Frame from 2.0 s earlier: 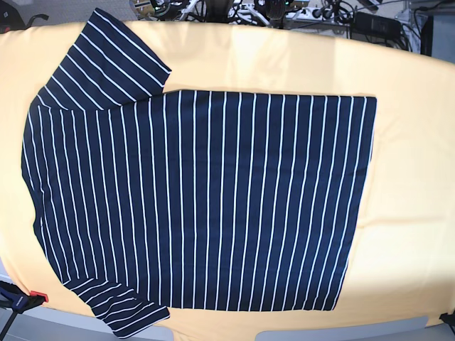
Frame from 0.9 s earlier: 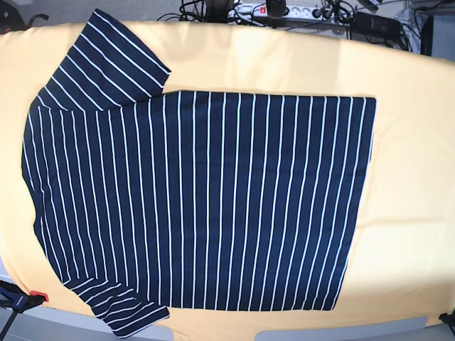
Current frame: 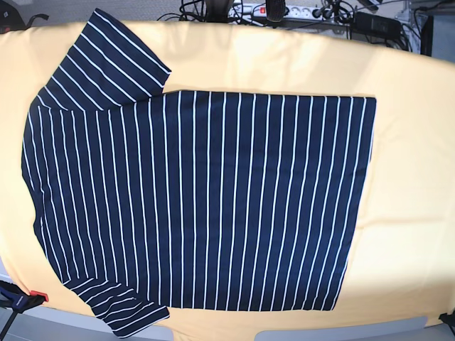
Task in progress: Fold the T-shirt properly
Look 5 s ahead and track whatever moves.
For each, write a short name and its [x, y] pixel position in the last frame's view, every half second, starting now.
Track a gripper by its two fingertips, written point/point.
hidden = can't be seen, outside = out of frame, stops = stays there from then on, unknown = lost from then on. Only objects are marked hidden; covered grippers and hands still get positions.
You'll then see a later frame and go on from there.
robot's left gripper: outside [337, 20]/[337, 19] [353, 45]/[352, 45] [354, 69]/[354, 69] [370, 97]/[369, 97] [381, 119]/[374, 94] [381, 111]/[376, 87] [365, 122]/[361, 98] [367, 120]/[367, 118] stops
robot's right gripper: outside outside [111, 19]/[109, 20] [98, 49]/[97, 50] [84, 59]/[83, 60] [86, 57]/[85, 58] [89, 56]/[87, 56] [92, 55]/[91, 55] [95, 54]/[94, 54] [139, 36]/[117, 54] [133, 32]/[112, 49]

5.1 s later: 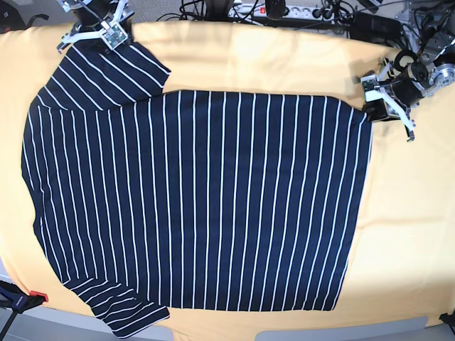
navy T-shirt with white stripes: [190, 190] [190, 188] [192, 174] [194, 156] [192, 159] [192, 172] [191, 185] [190, 196] stops
robot's left gripper: [366, 120]/[365, 118] [365, 120]/[365, 118] [371, 95]/[371, 93] [376, 62]/[377, 60] [369, 97]/[369, 95] [357, 144]/[356, 142] [362, 162]/[360, 160] [360, 175]/[359, 174] [370, 179]/[368, 178] [365, 185]/[362, 182] [384, 204]/[367, 185]
robot's right gripper: [127, 37]/[111, 49] [95, 59]/[92, 60] [92, 11]/[90, 13] [88, 4]/[86, 5] [64, 40]/[62, 42] [66, 104]/[64, 106] [68, 141]/[66, 143] [69, 161]/[67, 163] [78, 182]/[76, 184] [77, 183]/[75, 185] [75, 188]/[55, 203]

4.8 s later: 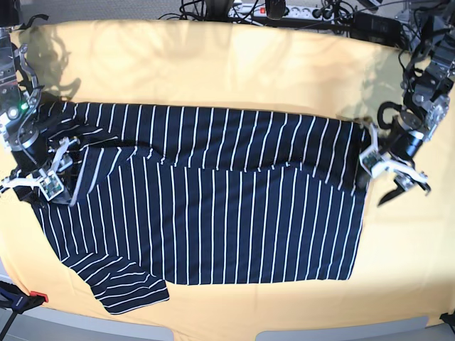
navy T-shirt with white stripes: [190, 199] [190, 199] [190, 199] [190, 199] [190, 199] [191, 197] [192, 195] [192, 194] [200, 168] [189, 139] [190, 127]
robot's left gripper: [379, 207]/[361, 188] [371, 174]/[361, 151] [368, 143]/[366, 118] [367, 144]/[366, 121] [358, 139]/[358, 136] [366, 139]/[366, 137] [367, 139]/[367, 137] [371, 140]/[371, 137] [387, 104]/[388, 101] [381, 84]/[382, 81] [376, 77]/[380, 61]
robot's right gripper: [72, 196]/[51, 210] [96, 143]/[80, 164] [76, 106]/[59, 126] [76, 109]/[59, 128] [73, 107]/[56, 126] [46, 94]/[31, 111] [36, 106]/[27, 116] [30, 107]/[29, 109] [33, 78]/[32, 81] [7, 46]/[6, 49] [8, 31]/outside

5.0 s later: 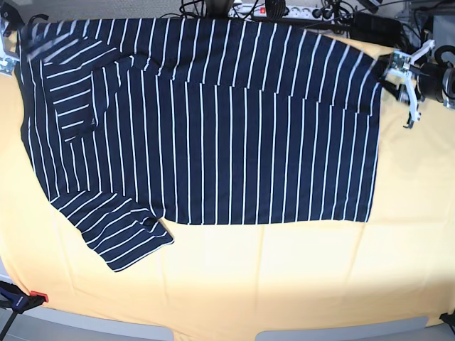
navy T-shirt with white stripes: [190, 127] [192, 126] [192, 126] [192, 126] [192, 126] [192, 126] [192, 126] [192, 126] [193, 127] [196, 138] [197, 148]
robot's left gripper: [376, 77]/[380, 61] [375, 130]/[374, 101] [418, 214]/[404, 207] [374, 213]/[362, 215] [341, 206]/[332, 208] [340, 211]/[340, 211] [340, 211]/[340, 211] [340, 211]/[340, 211] [341, 211]/[340, 211] [350, 225]/[349, 225] [348, 252]/[348, 252]
robot's right gripper: [8, 31]/outside [12, 67]/outside [9, 110]/outside [10, 113]/outside [12, 117]/outside [26, 172]/[7, 185] [56, 207]/[42, 205] [58, 211]/[45, 206] [58, 212]/[56, 211] [51, 226]/[49, 225] [53, 239]/[51, 239]

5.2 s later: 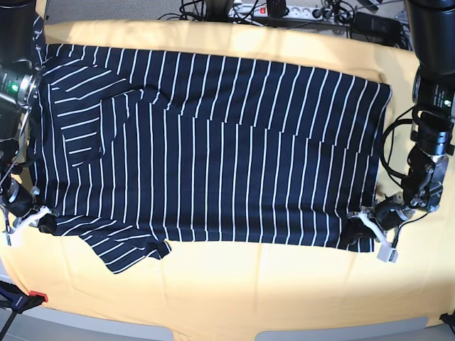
navy T-shirt with white stripes: [197, 151] [197, 150] [197, 148] [197, 150] [199, 153] [197, 145] [196, 140] [194, 134] [192, 129] [190, 124] [187, 122]
robot's left gripper: [343, 241]/[343, 241] [337, 237]/[336, 237] [337, 238]/[337, 238] [348, 236]/[348, 236] [368, 256]/[368, 256] [361, 232]/[361, 232] [353, 225]/[353, 225] [354, 203]/[354, 203] [355, 194]/[355, 194] [355, 171]/[355, 171] [347, 143]/[347, 142]
robot's right gripper: [53, 237]/[52, 237] [50, 224]/[48, 224] [49, 228]/[47, 228] [44, 227]/[42, 227] [45, 230]/[43, 230] [47, 224]/[45, 224] [44, 214]/[42, 214] [44, 202]/[42, 202] stops

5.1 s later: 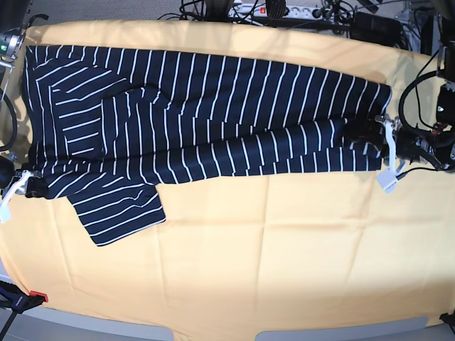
navy T-shirt with white stripes: [187, 122] [187, 122] [187, 122] [187, 122] [187, 123] [191, 120] [197, 116] stops
robot's left gripper: [350, 138]/[345, 132] [349, 134]/[340, 123] [347, 131]/[339, 121] [346, 128]/[338, 118] [346, 129]/[337, 119] [344, 129]/[336, 120] [344, 129]/[336, 120] [358, 136]/[350, 127] [386, 147]/[377, 138] [397, 148]/[387, 139] [421, 173]/[411, 164]
robot's right gripper: [47, 200]/[40, 200] [51, 228]/[35, 229] [75, 219]/[59, 216] [100, 221]/[86, 217] [99, 224]/[98, 224] [104, 197]/[103, 198] [104, 129]/[103, 130] [89, 100]/[88, 102] [78, 104]/[77, 106] [73, 102]/[72, 103] [60, 146]/[56, 150]

